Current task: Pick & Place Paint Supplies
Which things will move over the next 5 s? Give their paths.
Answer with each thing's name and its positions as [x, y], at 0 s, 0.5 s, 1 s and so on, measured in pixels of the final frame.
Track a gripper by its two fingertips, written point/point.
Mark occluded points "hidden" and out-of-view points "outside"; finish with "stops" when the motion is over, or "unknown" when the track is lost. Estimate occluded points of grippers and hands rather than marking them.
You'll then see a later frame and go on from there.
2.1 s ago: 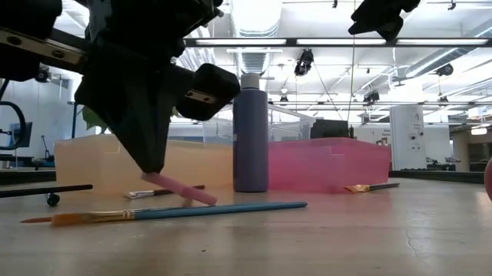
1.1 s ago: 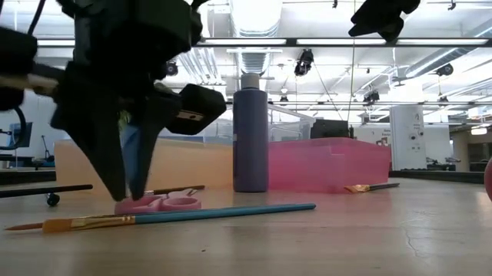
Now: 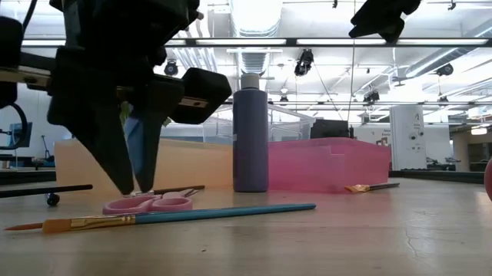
pink scissors: [151, 202] [151, 202] [151, 203] [156, 201] [168, 197] [180, 193] [213, 192] [244, 198] [248, 201] stops
robot's left gripper: [148, 187]/[130, 190] [183, 180]/[169, 183] [190, 185]/[176, 188] [186, 222]/[172, 226] [178, 226]/[177, 227] [196, 192]/[196, 192] [224, 147]/[224, 147] [234, 141]/[233, 141] [235, 139]/[217, 142] [232, 169]/[210, 177] [235, 172]/[212, 181]
robot's right gripper: [352, 24]/[350, 36] [352, 26]/[350, 37] [354, 34]/[352, 45] [353, 31]/[351, 42] [353, 31]/[351, 42] [352, 30]/[351, 42] [351, 28]/[349, 41] [352, 30]/[350, 42] [358, 23]/[354, 38] [359, 18]/[354, 35] [353, 18]/[349, 35]

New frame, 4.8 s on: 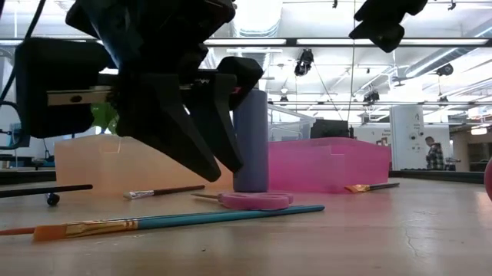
pink scissors: [248, 201] [252, 199] [257, 197] [259, 180] [258, 141] [250, 86] [255, 10] [314, 25] [329, 76] hidden hidden
robot's left gripper: [237, 168]/[216, 176] [248, 183]/[225, 194] [251, 220]/[231, 232] [249, 228]/[248, 229] [262, 180]/[262, 180] [263, 74]/[263, 74] outside [340, 2]/[340, 2] [358, 55]/[358, 55] [347, 75]/[351, 73] [338, 39]/[343, 34]
robot's right gripper: [355, 20]/[351, 37] [353, 18]/[349, 35] [353, 18]/[349, 35] [353, 18]/[349, 36] [352, 19]/[349, 36] [353, 20]/[349, 37] [351, 25]/[348, 40] [370, 47]/[368, 60] [378, 45]/[375, 58] stops

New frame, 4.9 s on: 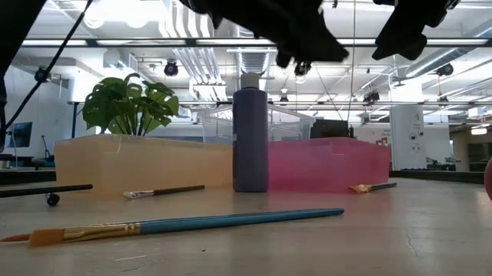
robot's left gripper: [342, 55]/[347, 51] outside outside [116, 12]/outside outside outside outside outside outside [257, 43]/[241, 30] [249, 76]/[236, 69]
robot's right gripper: [377, 45]/[374, 58] [375, 46]/[373, 59] [375, 46]/[372, 58] [375, 46]/[372, 58] [373, 43]/[370, 55] [367, 35]/[364, 49] [366, 34]/[364, 49] [365, 33]/[363, 47] [363, 31]/[361, 46] [362, 34]/[361, 48] [363, 36]/[362, 51]

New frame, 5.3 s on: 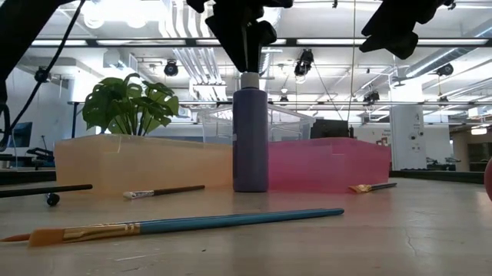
purple paint bottle: [251, 134] [250, 130] [250, 123] [231, 76] [238, 58] [252, 75] [251, 104] [245, 129] [241, 141] stops
robot's left gripper: [254, 79]/[243, 72] [254, 92]/[243, 87] [251, 83]/[245, 79] [222, 42]/[219, 35] [226, 27]/[227, 20] [237, 45]/[241, 40] [242, 86]/[246, 84] [239, 110]/[243, 108] [236, 120]/[240, 118] [235, 120]/[240, 118] [237, 114]/[242, 111]
robot's right gripper: [363, 35]/[361, 50] [363, 35]/[361, 50] [363, 35]/[361, 50] [361, 34]/[359, 49] [359, 34]/[358, 50] [359, 35]/[358, 50] [357, 35]/[357, 50] [354, 43]/[354, 57] stops

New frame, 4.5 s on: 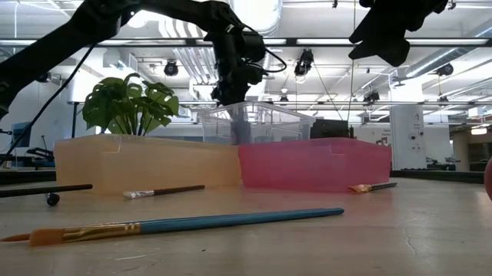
red paint bottle: [489, 179] [489, 179] [489, 179] [489, 179] [489, 179] [489, 179] [486, 180] [478, 180] [470, 179] [466, 60] [485, 96]
robot's left gripper: [235, 120]/[240, 118] [237, 114]/[242, 111] [228, 84]/[232, 81] [236, 51]/[238, 45] [244, 26]/[243, 16] [242, 18]/[241, 6] [242, 15]/[241, 2] [242, 13]/outside [243, 7]/outside outside outside
robot's right gripper: [351, 43]/[350, 57] [351, 42]/[350, 57] [348, 37]/[347, 53] [420, 35]/[407, 57] outside outside outside outside outside outside outside

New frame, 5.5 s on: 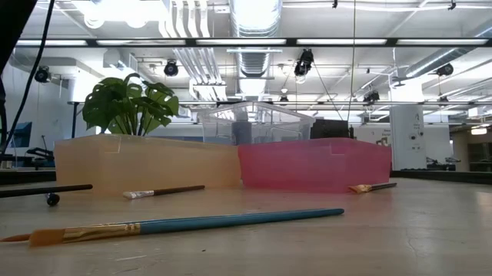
red paint bottle: hidden hidden hidden [483, 143] [455, 104] [472, 106] [470, 106] [466, 106] [461, 107] stops
robot's left gripper: outside [233, 35]/[225, 25] [206, 36]/[195, 25] outside outside outside outside outside outside outside outside
robot's right gripper: outside outside outside outside [485, 9]/outside outside outside [474, 6]/outside [465, 3]/[487, 25] outside outside

